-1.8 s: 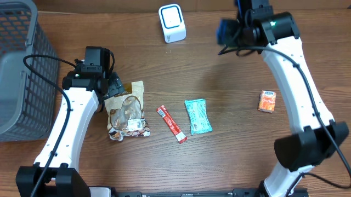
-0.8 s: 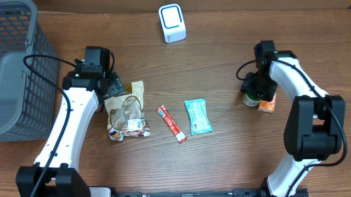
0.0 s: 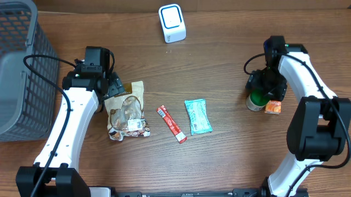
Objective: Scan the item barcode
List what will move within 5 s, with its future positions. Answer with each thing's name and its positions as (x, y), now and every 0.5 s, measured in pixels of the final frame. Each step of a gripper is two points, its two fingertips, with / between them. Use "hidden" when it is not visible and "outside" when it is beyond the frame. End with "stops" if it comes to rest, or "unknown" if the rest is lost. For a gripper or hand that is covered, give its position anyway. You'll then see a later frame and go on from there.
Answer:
robot's right gripper: (250, 91)/(271, 98) (250, 82)/(273, 91) (230, 74)/(247, 78) (203, 110)/(219, 110) (197, 122)/(206, 120) (198, 124)/(208, 122) (197, 123)/(207, 122) (197, 123)/(207, 122) (195, 126)/(205, 124) (193, 128)/(208, 125) (191, 121)/(206, 118)

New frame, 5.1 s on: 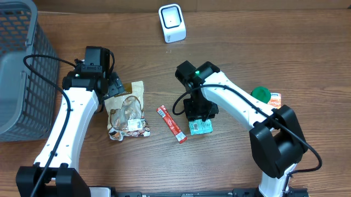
robot's right gripper: (194, 121)/(203, 120) (195, 129)/(207, 127) (196, 129)/(208, 127) (196, 131)/(209, 128) (192, 131)/(212, 127) (189, 124)/(209, 120) (189, 129)/(207, 125) (189, 131)/(206, 128) (185, 128)/(205, 125) (180, 104)/(186, 104) (196, 111)/(202, 111)

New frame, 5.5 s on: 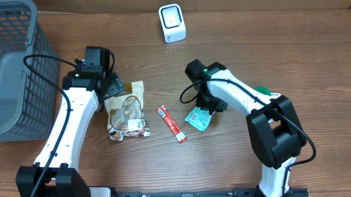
robot's right gripper: (211, 109)/(218, 109) (208, 103)/(224, 103) (213, 100)/(228, 102) (211, 107)/(226, 108) (210, 108)/(223, 109) (214, 111)/(229, 113) (205, 101)/(218, 104) (219, 93)/(233, 98) (218, 108)/(232, 113) (213, 109)/(226, 113) (212, 109)/(224, 112)

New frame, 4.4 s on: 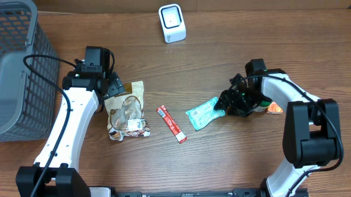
robot's right gripper: (215, 109)/(228, 113) (212, 109)/(224, 112) (213, 109)/(222, 111) (213, 109)/(221, 111) (211, 101)/(219, 103) (215, 101)/(228, 105) (216, 108)/(228, 111) (215, 106)/(224, 109) (214, 105)/(224, 110) (214, 105)/(224, 109) (214, 103)/(223, 107)

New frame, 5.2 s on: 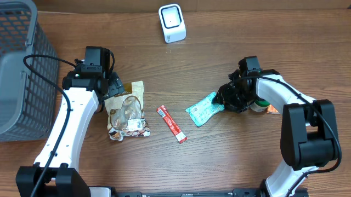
teal wipes packet: (205, 109) (205, 109) (203, 109) (203, 109) (203, 108) (204, 101) (207, 90) hidden hidden hidden hidden
robot's right gripper: (214, 103)/(224, 108) (214, 104)/(223, 107) (212, 104)/(218, 107) (210, 104)/(219, 108) (213, 107)/(216, 108) (215, 105)/(215, 105) (223, 69)/(223, 69) (249, 8)/(249, 8) outside outside outside

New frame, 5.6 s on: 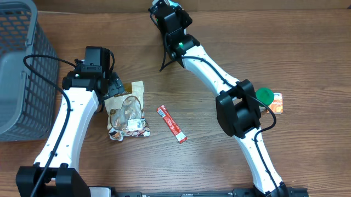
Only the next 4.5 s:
teal wipes packet: (172, 10) (173, 17) (184, 36) (202, 64) (219, 91) (224, 111) (223, 111) (223, 111) (228, 112) (237, 113)
robot's right gripper: (178, 13)/(178, 13) (171, 23)/(171, 23) (172, 21)/(172, 21) (195, 18)/(196, 18) (224, 82)/(224, 82) (227, 99)/(234, 97) (216, 90)/(229, 90) (198, 101)/(208, 102) (210, 112)/(220, 113) (222, 111)/(233, 111)

